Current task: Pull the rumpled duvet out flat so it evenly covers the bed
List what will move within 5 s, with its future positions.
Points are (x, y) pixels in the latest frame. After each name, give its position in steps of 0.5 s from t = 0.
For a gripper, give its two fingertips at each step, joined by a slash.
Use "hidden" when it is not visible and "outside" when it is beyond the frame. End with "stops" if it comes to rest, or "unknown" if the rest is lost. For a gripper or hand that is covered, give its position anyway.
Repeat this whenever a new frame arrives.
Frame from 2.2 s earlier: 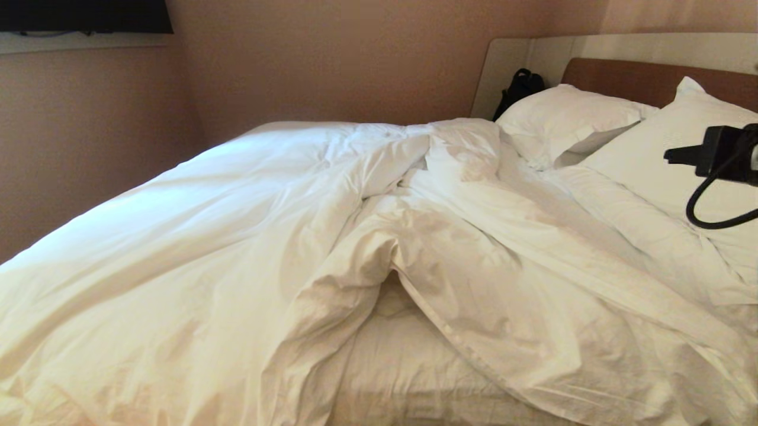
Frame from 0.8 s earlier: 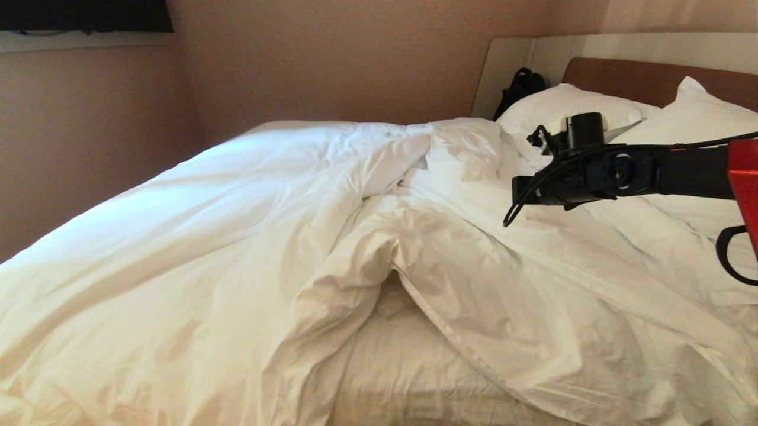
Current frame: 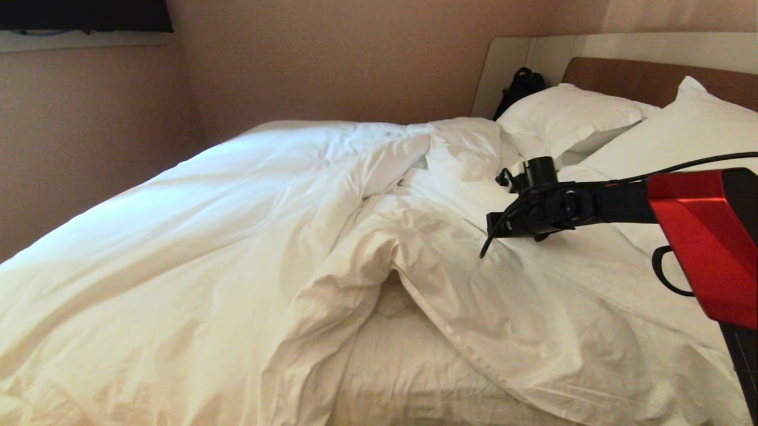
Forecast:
white duvet: (343, 277) (343, 277) (343, 277) (345, 277) (346, 277) (348, 277) (351, 277) (354, 277) (360, 277) (366, 278) (373, 279)
robot's right gripper: (489, 226)/(497, 225) (468, 239)/(496, 238) (463, 250)/(497, 247) (462, 270)/(497, 266) (465, 275)/(493, 272) (481, 268)/(486, 267) (502, 245)/(502, 245) (526, 245)/(526, 245) (564, 230)/(565, 230) (597, 209)/(598, 209) (623, 200)/(624, 200)

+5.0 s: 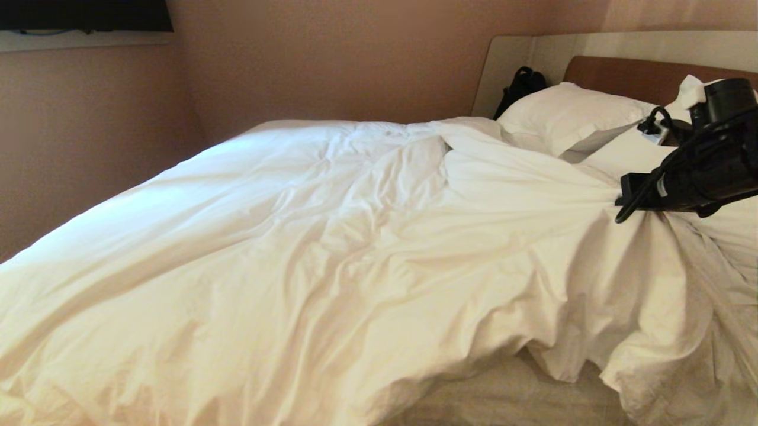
white duvet: (373, 279) (379, 280) (384, 281) (390, 282) (394, 282) (396, 282) (397, 282) (388, 286) (380, 289) stops
robot's right gripper: (623, 200)/(624, 200) (646, 192)/(647, 192) (668, 190)/(669, 190) (695, 183)/(696, 183) (718, 175)/(719, 175) (726, 176)/(726, 176) (744, 170)/(745, 170) (721, 181)/(739, 181) (690, 184)/(749, 186) (662, 207)/(713, 211) (721, 235)/(721, 235)

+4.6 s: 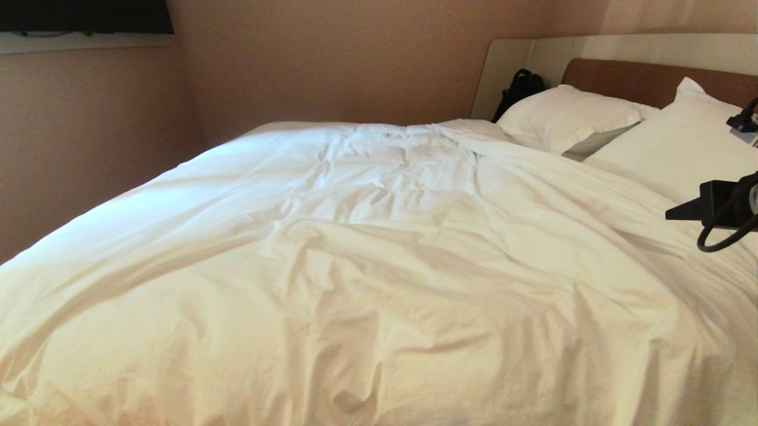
robot's right gripper: (665, 211)/(707, 214) (742, 242)/(742, 243) outside outside outside outside outside outside (757, 331)/outside outside outside

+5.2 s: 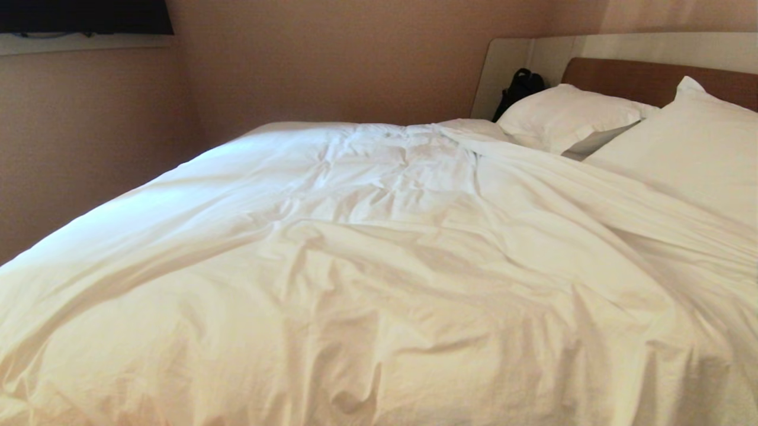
white duvet: (384, 288) (389, 286) (395, 284) (400, 282) (401, 281) (402, 280) (404, 278) (402, 279) (386, 286) (372, 289) (366, 290)
robot's right gripper: outside outside outside outside outside outside outside (757, 148)/(757, 149) (658, 251)/(658, 251) (637, 287)/(638, 286) (619, 316)/(620, 315)

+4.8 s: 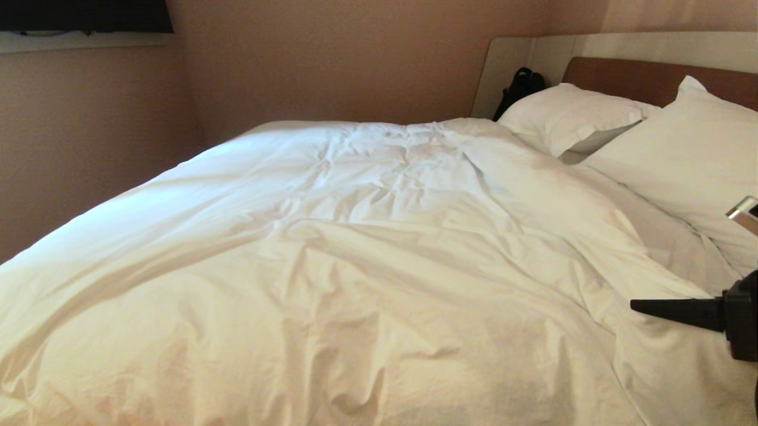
robot's right gripper: (626, 305)/(626, 304) (613, 325)/(621, 320) (604, 326)/(630, 310) (642, 300)/(681, 294) (702, 313)/(703, 314) (668, 360)/(668, 360) (668, 373)/(668, 373) (679, 417)/(679, 417) outside outside outside

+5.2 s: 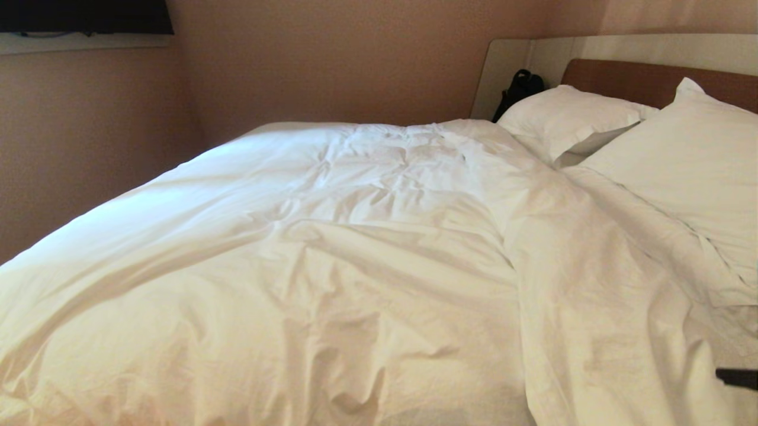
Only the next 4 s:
robot's right gripper: (719, 370)/(719, 370) outside outside outside outside outside outside outside outside

